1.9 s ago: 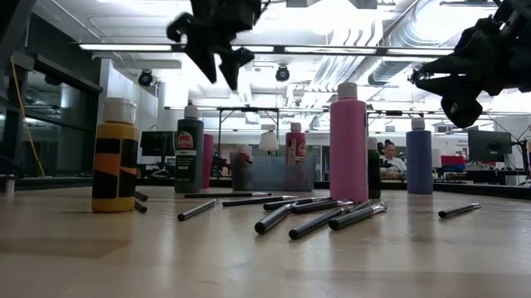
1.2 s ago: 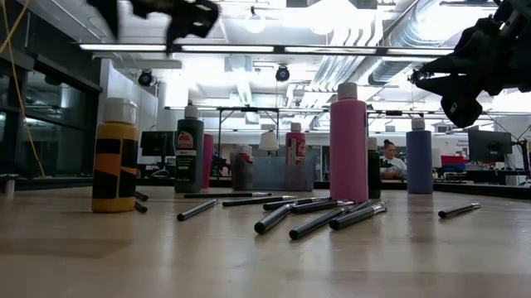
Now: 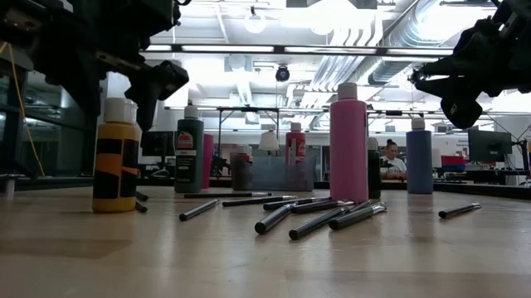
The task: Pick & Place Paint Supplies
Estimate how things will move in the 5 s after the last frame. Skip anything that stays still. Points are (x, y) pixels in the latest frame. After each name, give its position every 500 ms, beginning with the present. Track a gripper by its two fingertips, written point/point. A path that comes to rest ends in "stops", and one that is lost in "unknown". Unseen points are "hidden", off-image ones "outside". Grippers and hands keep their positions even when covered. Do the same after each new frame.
yellow paint bottle with black stripes: (116, 156) (116, 156) (117, 156) (136, 140) (179, 121) (227, 131) (265, 140) (262, 150) (259, 159) (258, 165) (259, 166)
robot's left gripper: (143, 127)/(94, 114) (144, 120)/(93, 104) (137, 118)/(105, 108) (136, 116)/(113, 109) (215, 58)/(203, 52) (261, 89)/(260, 88) (261, 126)/(264, 127) (257, 142)/(260, 143) (253, 143)/(257, 144) (251, 143)/(256, 145) (257, 122)/(261, 123)

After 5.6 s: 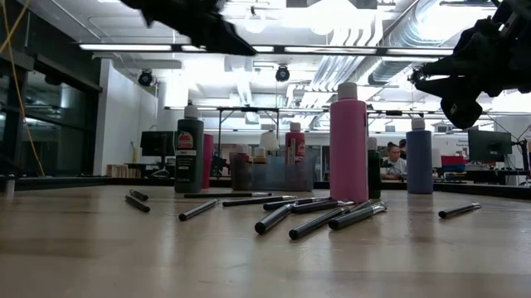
robot's left gripper: (255, 53)/(252, 54) (205, 36)/(199, 34) (197, 35)/(190, 32) (197, 35)/(190, 31) (198, 46)/(193, 43) stops
robot's right gripper: (422, 72)/(417, 85) (422, 72)/(417, 85) (421, 74)/(415, 85) (429, 64)/(422, 80) (466, 26)/(459, 46) outside outside outside outside outside outside

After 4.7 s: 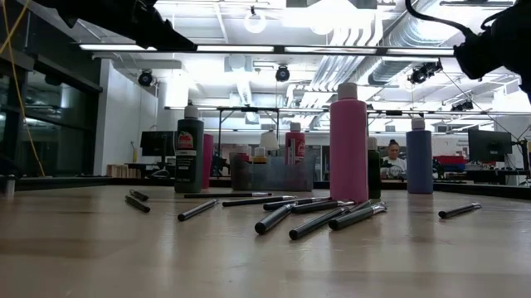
yellow paint bottle with black stripes: hidden hidden hidden (429, 84) (356, 111) (283, 137) (267, 148) (266, 155) (264, 161) stops
robot's right gripper: outside outside outside (419, 56)/(421, 62) (317, 70)/(321, 75) (274, 121)/(281, 124) (265, 132)/(271, 134) (270, 140)/(274, 140) (266, 148)/(270, 147) stops

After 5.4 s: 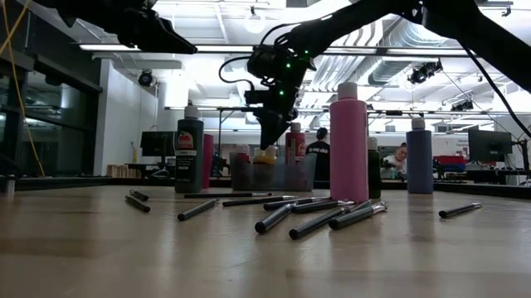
yellow paint bottle with black stripes: (260, 167) (260, 167) (260, 167) (260, 167) (258, 168) (256, 169) (260, 180) stops
yellow paint bottle with black stripes: (265, 166) (278, 174) (289, 181) stops
large red paint bottle: (295, 156) (295, 156) (295, 156) (295, 156) (286, 156) (276, 157) (279, 168) (279, 168) (279, 168) (279, 168) (277, 163)
robot's right gripper: (263, 148)/(268, 145) (263, 141)/(267, 140) (286, 145)/(290, 146) (289, 163)/(300, 164) (290, 173)/(297, 171) (288, 178)/(293, 177) (291, 170)/(292, 170) (293, 134)/(294, 134) (269, 131)/(274, 132) (266, 164)/(273, 161) (266, 166)/(272, 163)

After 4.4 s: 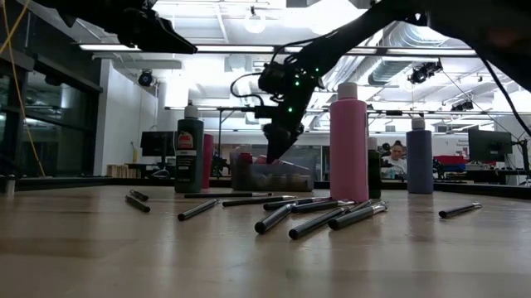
large red paint bottle: (279, 168) (279, 168) (270, 143) (275, 123) (287, 135) (292, 143) (294, 149) (295, 154) stops
robot's right gripper: (268, 162)/(275, 158) (267, 168)/(273, 165) (259, 133)/(267, 134) (267, 112)/(276, 115) (281, 127)/(291, 129) (283, 140)/(294, 140) (282, 138)/(296, 139) (292, 131)/(305, 131) (303, 130)/(315, 128) (306, 116)/(313, 113) (291, 122)/(294, 124)

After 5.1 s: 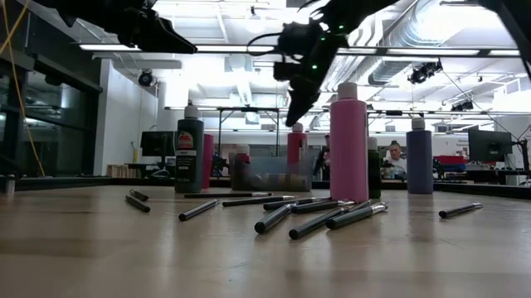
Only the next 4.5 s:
small dark green paint bottle: (372, 169) (372, 169) (372, 169) (372, 169) (372, 169) (372, 169) (372, 169) (372, 169) (373, 169) (314, 110)
robot's right gripper: (285, 125)/(287, 126) (284, 156)/(282, 153) (284, 162)/(283, 157) (277, 151)/(279, 148) (286, 115)/(298, 121) (346, 103)/(359, 110) (359, 128)/(376, 131) (362, 150)/(381, 151) (366, 149)/(374, 149) (312, 93)/(318, 98)

